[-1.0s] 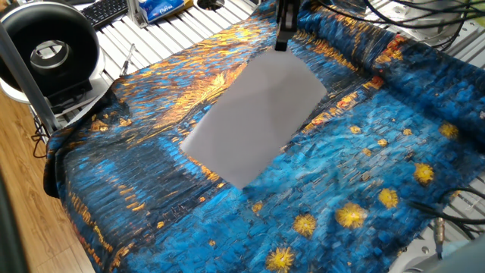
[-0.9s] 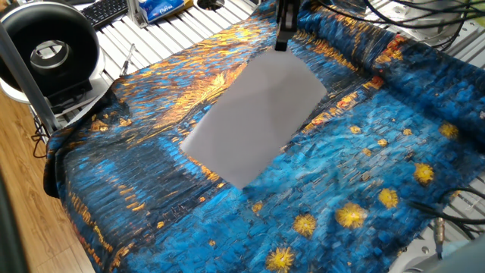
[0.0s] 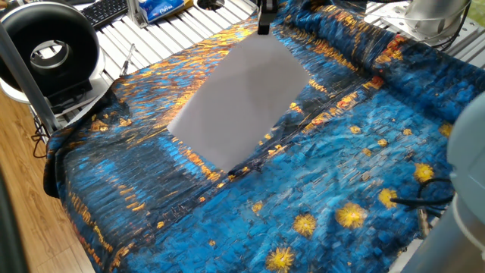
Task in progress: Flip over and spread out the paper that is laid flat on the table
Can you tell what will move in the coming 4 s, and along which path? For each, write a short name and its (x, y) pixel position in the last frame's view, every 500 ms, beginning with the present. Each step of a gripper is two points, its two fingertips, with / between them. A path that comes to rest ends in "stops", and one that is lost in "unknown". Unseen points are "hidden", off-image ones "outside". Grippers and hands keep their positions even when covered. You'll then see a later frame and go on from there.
white sheet of paper: (239, 102) (250, 116) (260, 130) (268, 141) stops
gripper: (262, 34)/(262, 33) (261, 35)/(260, 29) (259, 36)/(257, 29) (259, 35)/(257, 27) (259, 28)/(259, 28) (273, 16)/(273, 16) (290, 15)/(290, 15) (288, 22)/(288, 22) (280, 26)/(280, 26)

